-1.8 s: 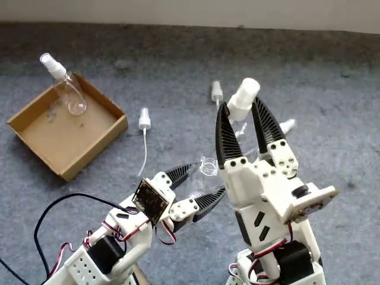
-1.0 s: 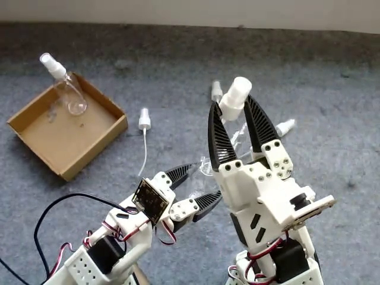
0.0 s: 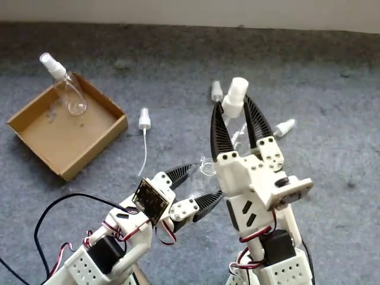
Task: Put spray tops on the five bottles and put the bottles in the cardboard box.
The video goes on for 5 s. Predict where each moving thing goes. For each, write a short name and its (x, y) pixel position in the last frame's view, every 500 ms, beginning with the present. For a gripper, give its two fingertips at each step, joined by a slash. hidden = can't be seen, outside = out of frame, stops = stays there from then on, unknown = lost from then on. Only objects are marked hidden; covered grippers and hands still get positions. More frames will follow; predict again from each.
white spray top with tube: (233, 103) (226, 118) (217, 139) (210, 159) (199, 152) (171, 131) (143, 117) (154, 120) (164, 123) (163, 128) (146, 138)
clear plastic bottle: (204, 181) (204, 181) (204, 181) (204, 181) (194, 174) (169, 158) (145, 144) (156, 146) (166, 147) (168, 145) (164, 138)
left gripper: (197, 164)/(227, 186) (197, 164)/(226, 187) (197, 164)/(226, 188) (197, 164)/(226, 187) (184, 158)/(218, 175) (153, 143)/(193, 151) (130, 130)/(170, 132) (142, 129)/(183, 134) (152, 129)/(194, 136) (156, 128)/(197, 137) (156, 121)/(190, 133)
right gripper: (218, 102)/(245, 94) (212, 117)/(237, 110) (202, 133)/(228, 122) (211, 136)/(241, 122) (244, 126)/(269, 120) (256, 129)/(260, 129) (197, 159)/(201, 157) (178, 174)/(182, 171) (163, 184)/(167, 181) (167, 174)/(171, 170) (177, 161)/(180, 158)

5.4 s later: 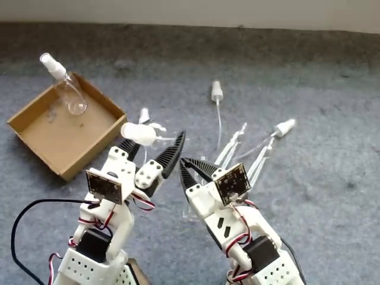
white spray top with tube: (142, 135) (80, 121) (40, 122) (31, 122) (28, 106) (20, 97) (12, 93) (5, 89) (10, 93) (15, 97) (17, 98)
clear plastic bottle: (158, 136) (95, 124) (48, 125) (38, 125) (37, 121) (33, 117) (26, 113) (20, 109) (25, 113) (31, 117) (33, 118)
left gripper: (150, 121)/(185, 131) (77, 117)/(118, 111) (24, 122)/(67, 107) (13, 123)/(56, 107) (14, 116)/(55, 101) (10, 113)/(47, 99) (5, 108)/(38, 93) (0, 102)/(29, 85) (6, 108)/(34, 92) (12, 115)/(40, 99) (13, 116)/(43, 100)
right gripper: (180, 160)/(183, 158) (182, 164)/(185, 162) (183, 167)/(186, 165) stops

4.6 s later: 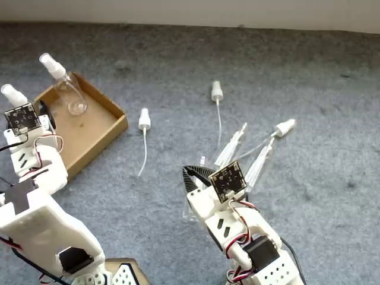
left gripper: (13, 116)/(41, 100) (13, 116)/(43, 100) (14, 116)/(47, 100) (15, 118)/(54, 102) (17, 121)/(61, 104) (16, 122)/(64, 104) (14, 124)/(63, 106) (14, 131)/(66, 113) (35, 140)/(64, 127) (74, 145)/(86, 140) (108, 152)/(118, 151)
right gripper: (183, 167)/(186, 166) (183, 169)/(186, 167) (183, 170)/(186, 168) (183, 170)/(186, 168) (183, 170)/(186, 168) (183, 170)/(186, 168) (183, 170)/(186, 168) (183, 170)/(186, 168) (196, 168)/(199, 166) (222, 167)/(225, 165) (248, 164)/(251, 163)

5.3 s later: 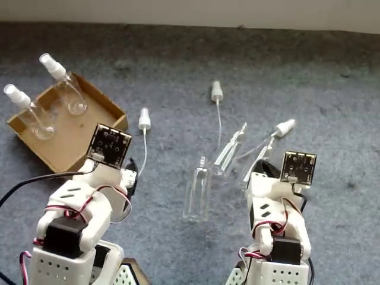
clear plastic bottle: (198, 191) (198, 191) (198, 191) (198, 191) (196, 190) (195, 190) (195, 190) (192, 189) (189, 188) (187, 190) (186, 179)
left gripper: (121, 157)/(131, 158) (134, 162)/(154, 169) (172, 170)/(199, 182) (181, 171)/(210, 183) (182, 178)/(212, 190) (181, 181)/(213, 193) (181, 181)/(214, 191) (181, 180)/(210, 190) (182, 178)/(205, 189) (179, 181)/(203, 193) (180, 167)/(205, 179)
right gripper: (259, 160)/(262, 160) (269, 154)/(272, 154) stops

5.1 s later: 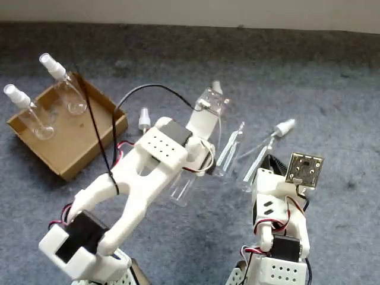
clear plastic bottle: (186, 176) (169, 165) (152, 155) (138, 146) (139, 144) (140, 142) (132, 141) (126, 141) stops
left gripper: (180, 163)/(205, 175) (160, 152)/(190, 161) (140, 142)/(175, 147) (124, 132)/(164, 135) (125, 129)/(165, 130) (125, 126)/(165, 125) (118, 127)/(158, 125) (113, 128)/(152, 126) stops
right gripper: (267, 155)/(270, 154) (266, 155)/(269, 154) (265, 155)/(268, 154) (263, 154)/(266, 154) (260, 154)/(263, 153) (257, 154)/(260, 153) (262, 148)/(271, 147) (269, 133)/(283, 133) (276, 125)/(292, 129) (278, 119)/(295, 127) (275, 117)/(294, 129)

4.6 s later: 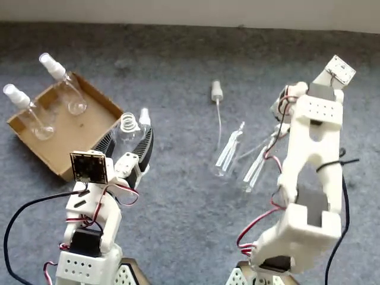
clear plastic bottle: (126, 141) (127, 141) (127, 142) (127, 142) (131, 144) (147, 150) (147, 151) (142, 156) (133, 164) (116, 173) (116, 150)
white spray top with tube: (280, 131) (280, 131) (280, 131) (281, 131) (285, 114) (284, 74) (283, 47) (286, 42) (288, 59) (276, 88) (268, 105)
left gripper: (113, 128)/(152, 126) (113, 128)/(152, 126) (113, 129)/(152, 128) (113, 129)/(152, 128) (117, 131)/(156, 130) (133, 135)/(172, 138) (133, 136)/(172, 139) (130, 140)/(169, 144) (121, 148)/(161, 153) (99, 160)/(145, 160) (98, 136)/(144, 133)
right gripper: (278, 118)/(295, 127) (275, 118)/(293, 130) (273, 122)/(290, 134) (276, 125)/(287, 135) (283, 107)/(295, 117) (283, 65)/(299, 73) (277, 44)/(295, 50) (276, 41)/(297, 45) (277, 56)/(301, 60) (263, 86)/(289, 88) (255, 104)/(280, 104)

